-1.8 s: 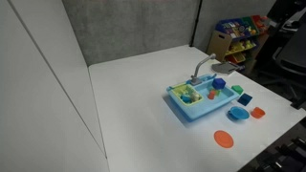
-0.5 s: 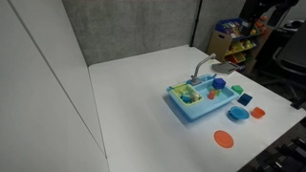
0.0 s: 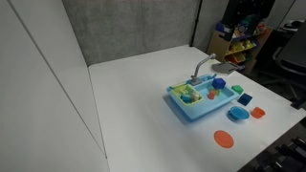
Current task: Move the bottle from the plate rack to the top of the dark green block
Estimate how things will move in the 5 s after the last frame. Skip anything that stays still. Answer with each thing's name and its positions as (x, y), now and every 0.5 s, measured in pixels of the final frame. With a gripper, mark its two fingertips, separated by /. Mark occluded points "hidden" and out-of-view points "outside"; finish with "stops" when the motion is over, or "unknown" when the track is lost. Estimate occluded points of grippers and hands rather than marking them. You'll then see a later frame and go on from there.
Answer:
cream bottle: (195, 97) (195, 97) (195, 97) (195, 97) (195, 97) (195, 97) (195, 97) (195, 97) (195, 95) (198, 89) (209, 79)
gripper: (248, 35)/(228, 40) (229, 50)/(210, 54) (222, 66)/(205, 69) (222, 75)/(205, 78) (218, 76)/(202, 79) (211, 85)/(196, 88) (207, 91)/(194, 95) (202, 92)/(189, 96) (197, 95)/(190, 97) (198, 86)/(193, 87) (210, 76)/(205, 77)

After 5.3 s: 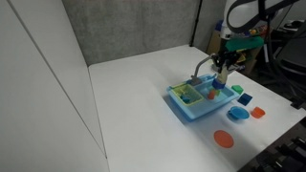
cream bottle: (222, 75) (237, 73) (246, 72) (246, 73) (245, 73) (243, 73) (243, 75) (244, 79) (242, 82) (241, 83) (240, 85)
gripper: (225, 72)/(220, 73) (244, 69)/(238, 69) (249, 71)/(243, 71) (249, 72)/(243, 71) (248, 72)/(242, 71) (246, 72)/(240, 71) (245, 75)/(240, 74) (247, 78)/(242, 77) (245, 81)/(240, 79) (244, 81)/(240, 80) (247, 82)/(238, 79)

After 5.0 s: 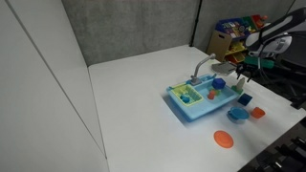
gripper: (247, 82)/(238, 79) (249, 80)/(235, 76) (248, 76)/(233, 72) (255, 76)/(239, 74) (264, 69)/(246, 70) (269, 56)/(252, 58) (272, 41)/(257, 44) (273, 39)/(258, 42) (273, 40)/(258, 43) (272, 30)/(257, 33) (291, 12)/(276, 14)

